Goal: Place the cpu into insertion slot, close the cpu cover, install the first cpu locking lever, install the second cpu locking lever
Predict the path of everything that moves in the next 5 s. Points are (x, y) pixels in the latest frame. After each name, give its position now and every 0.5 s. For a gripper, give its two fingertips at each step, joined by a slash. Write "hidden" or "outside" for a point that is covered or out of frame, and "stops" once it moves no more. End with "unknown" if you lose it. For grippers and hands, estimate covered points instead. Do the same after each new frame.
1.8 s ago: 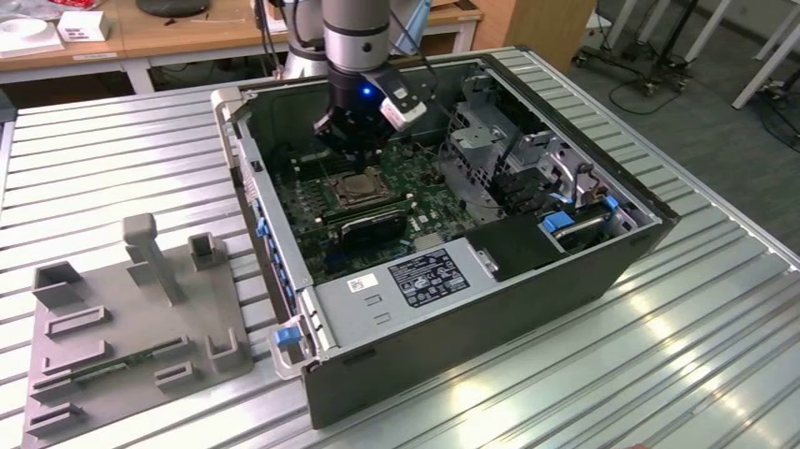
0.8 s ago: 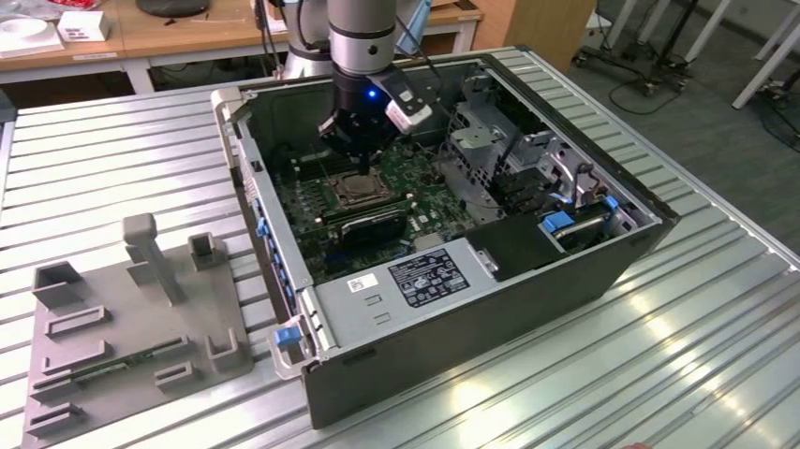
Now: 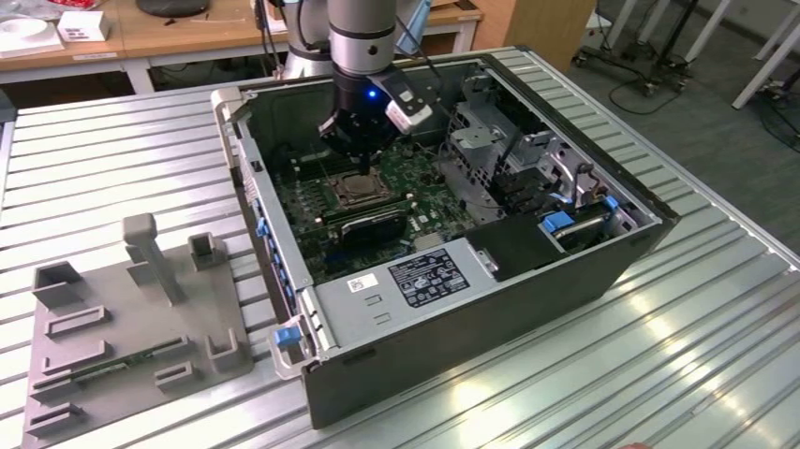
gripper: (365, 175)/(365, 175) (365, 175)/(365, 175) (365, 175)/(364, 175) (362, 176)/(362, 176) (356, 177)/(356, 178) (347, 180)/(346, 180) (339, 182)/(338, 182) (338, 183)/(338, 183) (338, 182)/(338, 182) (338, 177)/(338, 177) (338, 173)/(338, 173)

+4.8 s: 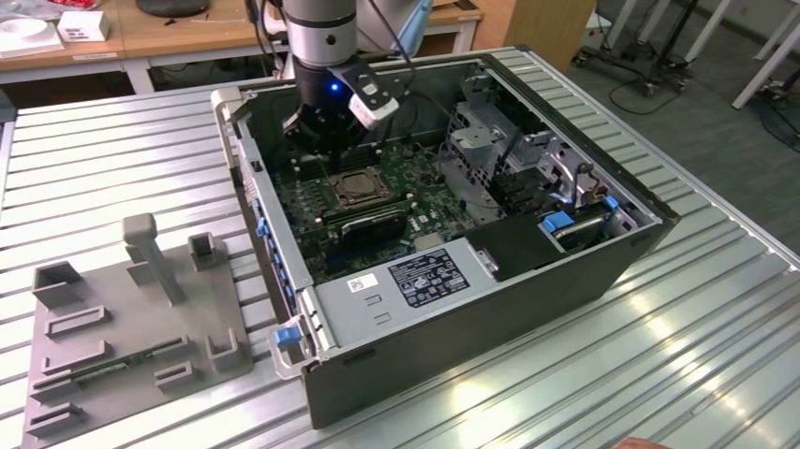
gripper: (338, 174)/(338, 174) (338, 172)/(338, 172) (338, 172)/(337, 172) (335, 171)/(334, 171) (330, 171)/(329, 171) (323, 172)/(323, 172) (318, 171)/(318, 171) (315, 171)/(315, 171) stops

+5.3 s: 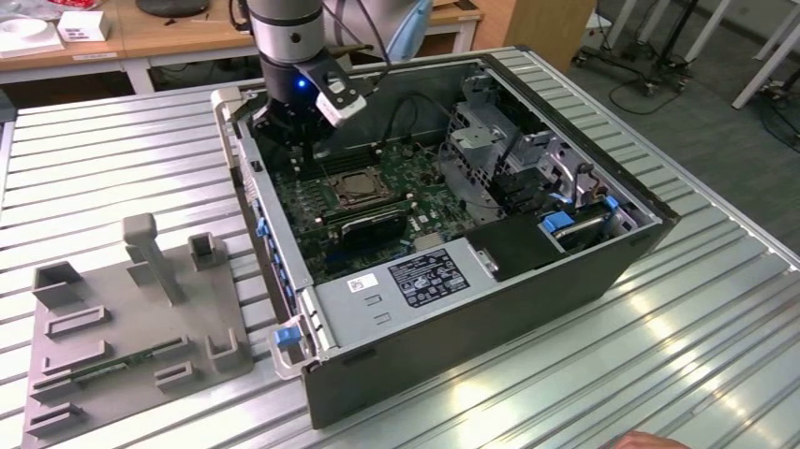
gripper: (311, 164)/(311, 164) (310, 161)/(310, 161) (309, 160)/(309, 160) (309, 159)/(308, 159) (309, 158)/(308, 158) (309, 158)/(308, 158) (310, 158)/(310, 158) (314, 157)/(313, 157) (317, 156)/(317, 156) (321, 155)/(320, 155) (325, 154)/(325, 154)

